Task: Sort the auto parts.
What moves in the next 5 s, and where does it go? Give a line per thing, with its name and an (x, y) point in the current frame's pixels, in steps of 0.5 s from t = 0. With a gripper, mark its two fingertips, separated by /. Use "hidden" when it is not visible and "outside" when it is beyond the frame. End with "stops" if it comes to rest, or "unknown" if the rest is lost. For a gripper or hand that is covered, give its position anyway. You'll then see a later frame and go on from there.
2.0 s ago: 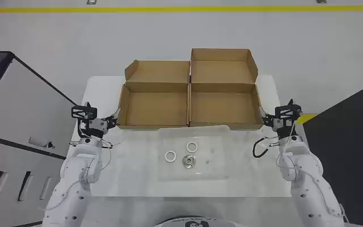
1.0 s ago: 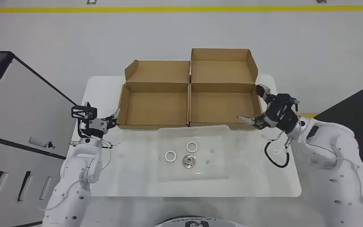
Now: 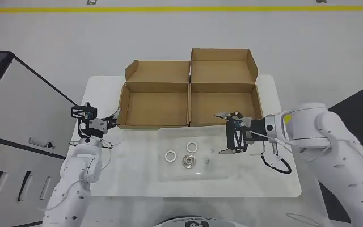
robot's right gripper: (218, 156)/(215, 113) (219, 168)/(207, 126) (221, 172)/(206, 133) (220, 171)/(204, 134) (220, 172)/(203, 138) (217, 171)/(200, 139) (217, 170)/(200, 138) (217, 171)/(200, 140) (214, 173)/(199, 146) (211, 167)/(202, 150) (208, 166)/(201, 152)

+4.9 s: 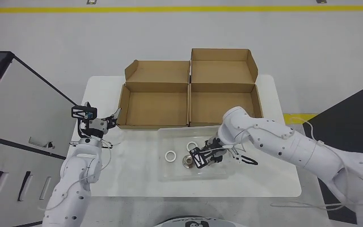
small metal nut: hidden hidden (197, 157) (204, 153) (213, 153) (218, 158) (221, 154) (238, 144) (251, 138) (255, 138) (259, 138)
robot's right gripper: (208, 166)/(201, 151) (204, 159)/(204, 158) (200, 156)/(200, 156) (204, 144)/(204, 143) (218, 150)/(218, 149) (220, 154)/(220, 153) (223, 148)/(223, 147) (242, 136)/(243, 136) (259, 128)/(259, 127) (264, 128)/(264, 127) (264, 128)/(264, 127)

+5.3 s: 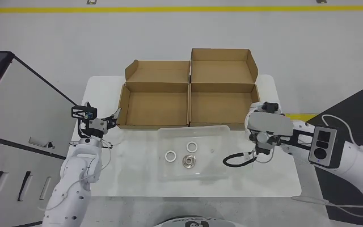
small metal nut: (263, 137) (275, 131) (237, 129) (235, 128) (233, 126) (244, 123) (257, 119) (267, 116) (267, 116) (257, 108) (247, 100)
robot's right gripper: (269, 126)/(269, 125) (284, 119)/(284, 118) (244, 118)/(244, 117) (272, 118)/(272, 117) (250, 119)/(250, 118) (224, 108)/(224, 107) (261, 106)/(261, 104) (270, 105)/(270, 104) (270, 105)/(270, 104) (222, 92)/(222, 91) (231, 92)/(231, 91)

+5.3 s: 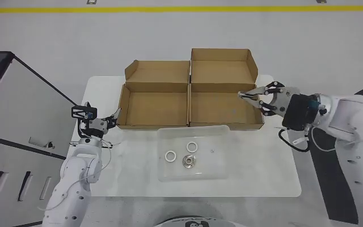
small metal nut: (240, 95) (239, 93) (235, 93) (230, 100) hidden hidden hidden hidden (234, 111) stops
robot's right gripper: (241, 91)/(242, 90) (239, 91)/(239, 90) (234, 90)/(234, 89) (227, 98)/(227, 97) (222, 107)/(222, 107) (230, 107)/(230, 106) (232, 108)/(231, 108) (236, 114)/(228, 101) (241, 112)/(226, 85) (238, 112)/(217, 83) (235, 127)/(208, 101)

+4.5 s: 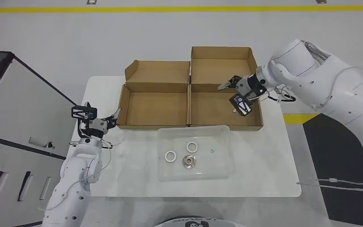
robot's right gripper: (238, 112)/(217, 83) (235, 127)/(208, 101) (228, 133)/(198, 113) (228, 133)/(198, 113) (228, 133)/(198, 113) (227, 132)/(196, 114) (219, 138)/(188, 122) (219, 138)/(188, 122) (219, 138)/(188, 122) (221, 140)/(192, 120) (221, 146)/(192, 127)

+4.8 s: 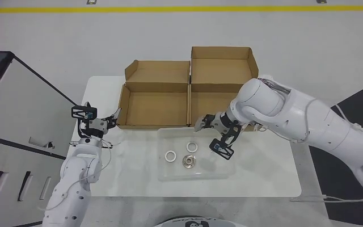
robot's right gripper: (220, 143)/(191, 123) (222, 150)/(192, 134) (222, 151)/(192, 134) (222, 151)/(192, 134) (222, 153)/(192, 140) (217, 151)/(192, 143) (214, 151)/(193, 146) (213, 151)/(193, 147) (219, 151)/(190, 144) (221, 152)/(190, 146) (213, 153)/(196, 150)

